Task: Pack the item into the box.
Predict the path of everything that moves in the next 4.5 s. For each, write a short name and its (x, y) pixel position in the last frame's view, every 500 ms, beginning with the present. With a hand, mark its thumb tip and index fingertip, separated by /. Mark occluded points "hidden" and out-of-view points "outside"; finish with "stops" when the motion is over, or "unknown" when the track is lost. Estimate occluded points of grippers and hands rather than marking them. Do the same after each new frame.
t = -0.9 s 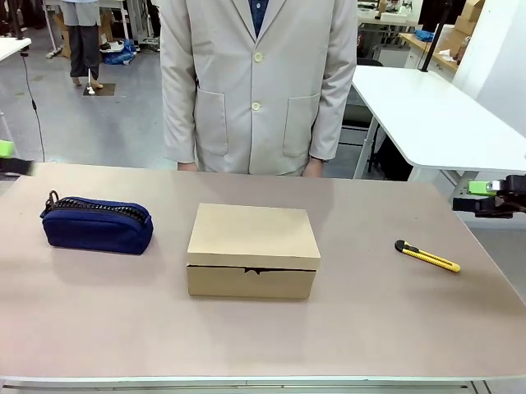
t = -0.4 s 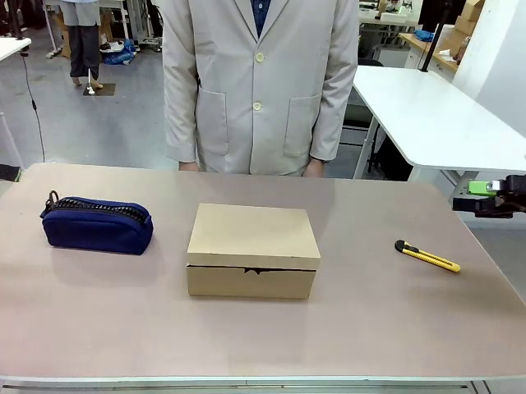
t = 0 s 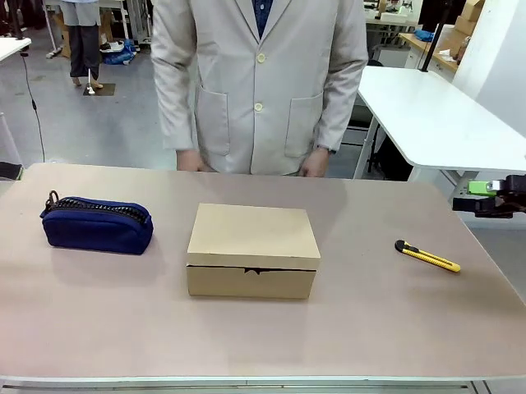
brown cardboard box: (252, 251) (252, 250) (263, 228) (266, 220) (272, 224) stops
hand on the left: (206, 172)/(200, 182) (200, 189)/(196, 214) (233, 170)/(238, 194) (186, 201)/(205, 230) (209, 176)/(216, 203) (232, 174)/(226, 183) (227, 174)/(231, 186) (228, 176)/(233, 189) (214, 141)/(210, 150) (199, 169)/(195, 179)
hand on the right: (300, 174)/(307, 183) (316, 196)/(315, 222) (325, 209)/(306, 240) (297, 156)/(283, 169) (330, 177)/(321, 198) (293, 179)/(303, 190) (292, 197)/(306, 207) (294, 199)/(308, 208) (299, 149)/(301, 157) (295, 171)/(300, 180)

